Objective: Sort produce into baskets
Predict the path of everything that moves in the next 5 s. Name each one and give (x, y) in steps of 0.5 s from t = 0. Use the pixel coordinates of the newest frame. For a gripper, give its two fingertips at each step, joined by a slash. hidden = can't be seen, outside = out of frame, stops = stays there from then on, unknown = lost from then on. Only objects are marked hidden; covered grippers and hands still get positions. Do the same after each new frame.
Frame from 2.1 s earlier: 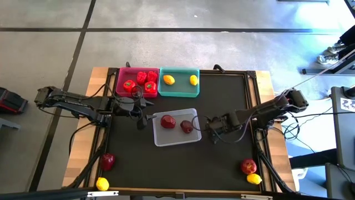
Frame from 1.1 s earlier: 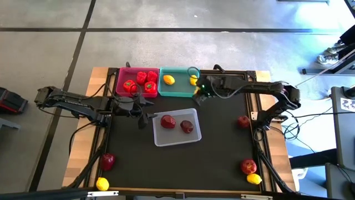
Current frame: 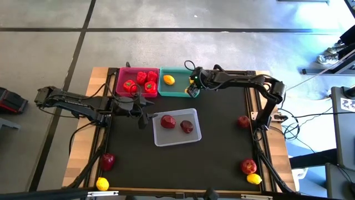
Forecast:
dark red apple: (108, 161) (108, 161) (108, 161) (108, 161) (108, 161) (108, 161) (108, 161) (108, 162) (112, 160) (123, 154) (135, 147)
left gripper: (155, 103)/(158, 115) (155, 112)/(156, 124) (153, 124)/(153, 137) (151, 136)/(149, 150) (146, 141)/(143, 155) (135, 146)/(130, 159) (123, 152)/(114, 164) (115, 156)/(105, 167) (118, 155)/(110, 165) (128, 148)/(121, 159) (139, 141)/(133, 152)
right gripper: (190, 83)/(189, 94) (192, 91)/(191, 107) (194, 102)/(194, 119) (196, 113)/(196, 131) (196, 115)/(197, 133) (196, 115)/(197, 133) (196, 115)/(197, 133) (197, 115)/(197, 133) (197, 116)/(198, 134) (198, 117)/(201, 136) (199, 119)/(202, 137)

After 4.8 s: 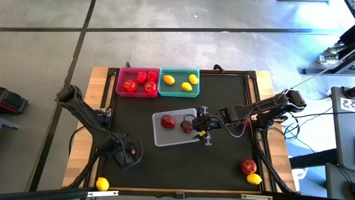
dark red apple: (130, 150) (142, 142) (155, 134) (165, 128) (164, 129) stops
left gripper: (134, 144)/(128, 156) (146, 136)/(141, 148) (158, 128)/(154, 140) (167, 122)/(164, 134) (166, 121)/(163, 136) (163, 122)/(161, 140) (162, 132)/(162, 149) (147, 149)/(140, 164) (124, 171)/(109, 180) (112, 180)/(96, 187) (108, 181)/(97, 186)

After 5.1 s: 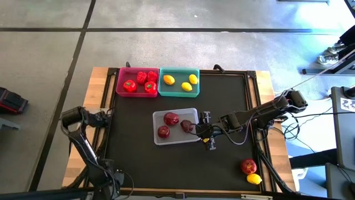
yellow lemon: hidden hidden hidden (153, 117) (164, 87) (166, 82) (167, 85) (170, 88) stops
left gripper: (107, 181)/(98, 186) (111, 181)/(101, 186) (135, 157)/(129, 166) (155, 112)/(154, 121) (164, 82)/(165, 92) (166, 78)/(167, 87) (166, 79)/(168, 91) (166, 78)/(168, 91) (165, 93)/(166, 106) (166, 118)/(165, 132) (164, 130)/(161, 143)
right gripper: (202, 123)/(206, 141) (202, 124)/(207, 142) (206, 123)/(211, 141) (211, 122)/(213, 140) (216, 122)/(214, 138) (217, 121)/(214, 137) (217, 121)/(214, 137) (217, 121)/(214, 138) (219, 130)/(221, 146) (223, 145)/(232, 160) (236, 158)/(249, 170)

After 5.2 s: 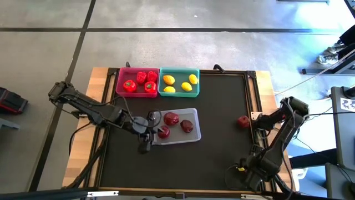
bright red apple: hidden hidden hidden hidden (230, 160) (211, 146) (191, 131) (188, 133) (187, 133) (183, 134) (178, 134)
left gripper: (164, 131)/(160, 144) (164, 132)/(160, 145) (164, 133)/(160, 146) (163, 132)/(159, 145) (159, 130)/(156, 143) (155, 128)/(154, 141) (151, 126)/(151, 138) stops
right gripper: (242, 161)/(255, 173) (241, 161)/(255, 172) (241, 161)/(254, 172) (238, 161)/(249, 172) (225, 154)/(235, 167) (208, 139)/(214, 153) (190, 124)/(192, 138) (186, 126)/(189, 140) (185, 126)/(189, 141) (197, 121)/(202, 138) (213, 116)/(218, 133)

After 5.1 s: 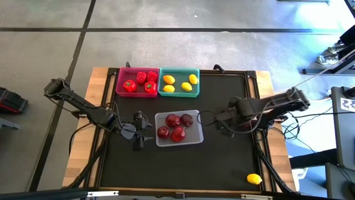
red-orange apple: hidden hidden (243, 122) (243, 122) (243, 122) (243, 121) (240, 126) (237, 133) (237, 133) (237, 132) (224, 128)
right gripper: (216, 115)/(221, 132) (227, 114)/(230, 131) (237, 113)/(238, 129) (241, 113)/(240, 130) (241, 115)/(239, 131) (240, 116)/(237, 131) (232, 117)/(232, 129) (229, 121)/(231, 132) (236, 124)/(231, 139) (238, 126)/(233, 139) (222, 122)/(225, 136)

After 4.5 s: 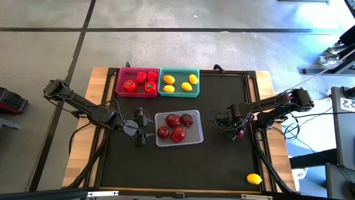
red-orange apple: (237, 132) (224, 128) (195, 127) (190, 127) (188, 127) (189, 128) (191, 132) (192, 135) stops
left gripper: (154, 122)/(155, 134) (155, 122)/(156, 134) (167, 117)/(166, 133) (180, 118)/(179, 135) (185, 119)/(185, 135) (188, 122)/(187, 136) (192, 126)/(190, 139) (195, 129)/(192, 141) (195, 131)/(191, 143) (190, 137)/(185, 153) (189, 139)/(184, 155)
right gripper: (238, 126)/(233, 139) (222, 122)/(225, 136) (194, 120)/(195, 133) (191, 120)/(192, 134) (196, 124)/(197, 137) (209, 131)/(209, 144) (223, 136)/(222, 151) (235, 143)/(233, 159) (237, 154)/(235, 172) (247, 169)/(257, 183) (249, 173)/(258, 186)

